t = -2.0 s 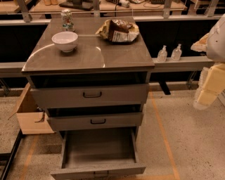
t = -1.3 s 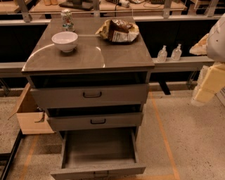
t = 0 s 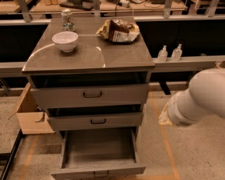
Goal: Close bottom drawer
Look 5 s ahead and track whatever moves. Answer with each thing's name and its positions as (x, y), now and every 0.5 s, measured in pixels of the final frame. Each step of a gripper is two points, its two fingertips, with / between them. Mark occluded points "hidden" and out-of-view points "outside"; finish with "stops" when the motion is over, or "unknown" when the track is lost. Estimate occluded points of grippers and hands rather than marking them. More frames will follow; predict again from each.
robot gripper: (159, 122)/(160, 119) (145, 125)/(146, 121) (144, 122)/(145, 118) (144, 137)/(145, 134) (142, 151)/(142, 148) (142, 152)/(143, 149) (143, 152)/(143, 149) (145, 152)/(146, 149) (144, 157)/(145, 154) (143, 162)/(144, 159) (142, 166)/(143, 163)

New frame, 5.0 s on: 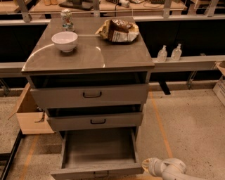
gray drawer with black handle: (99, 154) (99, 154) (99, 154) (99, 154) (99, 153) (99, 152) (99, 151) (99, 147) (99, 143) (99, 140) (98, 137)
robot gripper: (142, 166)/(143, 163) (141, 169)/(142, 166) (141, 172)/(141, 169) (139, 173)/(140, 170) (138, 173)/(139, 170) (137, 171)/(138, 168) (136, 169)/(136, 167) (135, 163)/(136, 161) (133, 158)/(133, 155) (130, 152)/(131, 150) (129, 148)/(130, 146)

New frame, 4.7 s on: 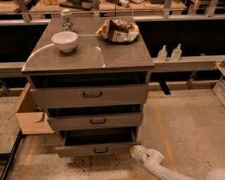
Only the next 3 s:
gray drawer with black handle: (98, 139) (98, 136) (98, 134) (98, 132) stops
robot gripper: (129, 151)/(130, 148) (129, 147)/(130, 144) (129, 144)/(130, 141) (130, 142)/(131, 139) (130, 139)/(131, 137) (133, 142)/(134, 140) (138, 150)/(139, 147)

